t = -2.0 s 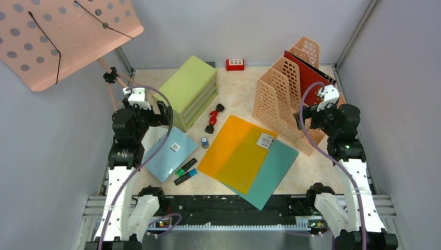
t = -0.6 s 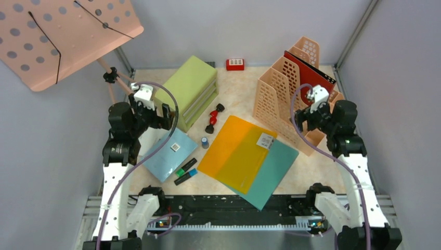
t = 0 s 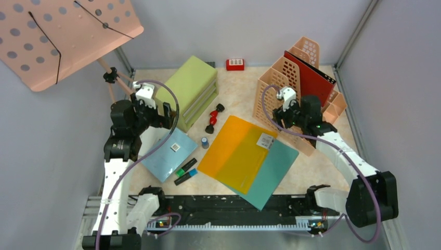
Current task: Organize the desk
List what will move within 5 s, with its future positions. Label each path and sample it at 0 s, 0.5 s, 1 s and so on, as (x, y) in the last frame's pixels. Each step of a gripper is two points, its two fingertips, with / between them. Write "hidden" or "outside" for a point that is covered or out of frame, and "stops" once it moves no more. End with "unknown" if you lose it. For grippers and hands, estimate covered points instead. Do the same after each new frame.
peach plastic file rack: (296, 97) (297, 96) (299, 91) (300, 87) (301, 85) (302, 84) (303, 81) (302, 79) (299, 81) stops
red folder: (310, 79) (311, 77) (313, 74) (314, 71) (314, 70) (314, 70) (313, 68) (309, 67) (305, 71) stops
robot's right gripper: (272, 119)/(282, 111) (270, 105)/(272, 104) (268, 88)/(269, 88) (266, 82)/(279, 78) (284, 122)/(294, 116) (283, 133)/(287, 131) (275, 119)/(276, 119) (265, 113)/(270, 113) (255, 115)/(262, 114) (255, 114)/(264, 109) (268, 125)/(278, 116)

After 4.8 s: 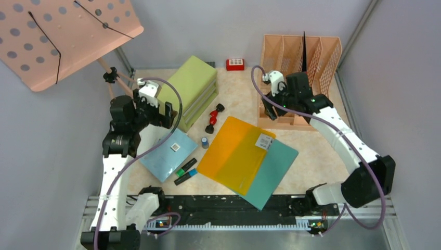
light blue book: (169, 154) (169, 154) (169, 154) (169, 154) (169, 154) (169, 154) (169, 154) (169, 154) (170, 150) (176, 144) (188, 130)
robot's left gripper: (157, 103)/(176, 111) (168, 118)/(184, 131) (169, 134)/(183, 150) (179, 144)/(190, 162) (184, 144)/(193, 162) (185, 140)/(192, 156) (186, 140)/(191, 154) (185, 144)/(188, 154) (186, 142)/(188, 147) (190, 132)/(192, 135) (196, 120)/(197, 123)
robot's right gripper: (265, 113)/(275, 105) (265, 139)/(276, 128) (259, 137)/(268, 125) (270, 133)/(281, 123) (272, 134)/(283, 124) (272, 134)/(283, 125) (270, 135)/(281, 126) (270, 136)/(281, 126) (270, 136)/(281, 126) (269, 120)/(280, 110) (262, 117)/(271, 109)

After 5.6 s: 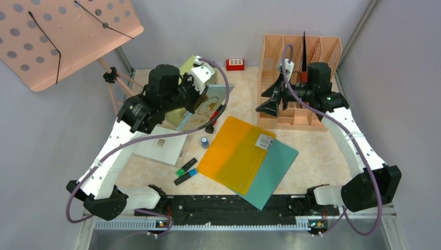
light blue book: (205, 106) (225, 109) (238, 114) (241, 121) (243, 125) (244, 128) (243, 126) (237, 108) (239, 104) (244, 112) (247, 117)
robot's left gripper: (205, 95)/(207, 97) (221, 94)/(223, 96) (230, 97)/(231, 98) (232, 100)/(233, 102) (232, 81)/(238, 95) (241, 103)/(244, 117) (245, 115)/(245, 117) (227, 93)/(228, 94) (228, 90)/(229, 91) (232, 97)/(232, 98) (236, 98)/(239, 103)
robot's right gripper: (256, 109)/(261, 96) (249, 113)/(252, 100) (247, 115)/(247, 103) (248, 116)/(248, 115) (249, 124)/(249, 123) (250, 127)/(250, 126) (251, 127)/(251, 125) (257, 120)/(258, 112) (259, 119)/(261, 110) (259, 119)/(261, 107) (255, 123)/(254, 122)

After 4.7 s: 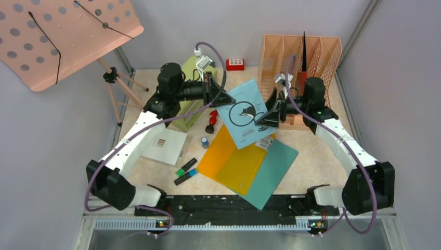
light blue book: (246, 114) (247, 119) (248, 125) (248, 127) (248, 127) (243, 114) (233, 91) (233, 82) (240, 85) (243, 87) (243, 88)
robot's left gripper: (235, 99)/(236, 100) (236, 92)/(241, 102) (241, 101)/(245, 112) (232, 99)/(236, 112) (244, 106)/(246, 115) (242, 109)/(243, 110) (223, 73)/(225, 73) (222, 65)/(224, 64) (229, 75)/(230, 73) (229, 76)/(231, 74) (228, 83)/(233, 73)
robot's right gripper: (255, 122)/(254, 114) (254, 124)/(254, 123) (257, 134)/(257, 133) (256, 133)/(256, 132) (256, 133)/(256, 132) (258, 125)/(259, 119) (249, 99)/(259, 83) (229, 103)/(239, 86) (238, 94)/(244, 83) (240, 90)/(245, 83) (243, 92)/(244, 90)

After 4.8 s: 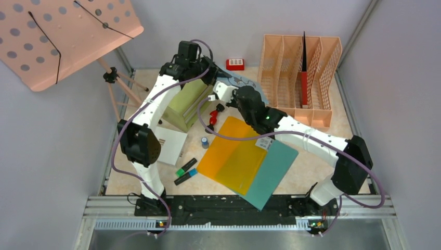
light blue book: (243, 88) hidden (303, 60) (337, 45) (340, 63) (333, 67) (323, 80) (322, 82) (323, 83) (325, 84) (327, 84)
robot's left gripper: (229, 78)/(230, 75) (224, 78)/(233, 61) (217, 69)/(228, 58) (203, 80)/(219, 78) (199, 81)/(215, 83) stops
robot's right gripper: (242, 89)/(243, 88) (260, 92)/(261, 90) (305, 65)/(307, 64) (343, 48)/(345, 48) (333, 71)/(335, 71) (329, 70)/(331, 70) (320, 84)/(322, 84) (319, 87)/(320, 87) (316, 80)/(327, 81) (330, 69)/(347, 70) (335, 68)/(352, 68)

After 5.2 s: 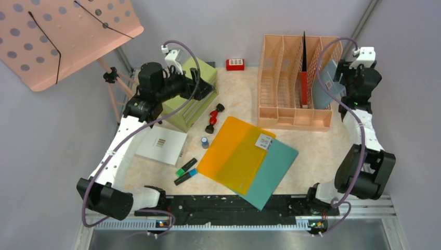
robot's left gripper: (198, 83)/(214, 86) (198, 84)/(213, 87) (198, 83)/(213, 87) (198, 83)/(213, 87) (198, 83)/(213, 86) (190, 85)/(207, 91) (172, 101)/(191, 112) (159, 108)/(178, 121) (146, 129)/(165, 141) (135, 136)/(156, 141) (161, 131)/(177, 144)
robot's right gripper: (340, 67)/(358, 67) (333, 75)/(347, 75) (332, 76)/(333, 76) (332, 72)/(333, 72) (327, 66)/(335, 67) (334, 55)/(350, 53) (262, 95)/(274, 80) (237, 119)/(244, 102) (223, 138)/(227, 121) (210, 142)/(214, 125) (253, 141)/(259, 127)

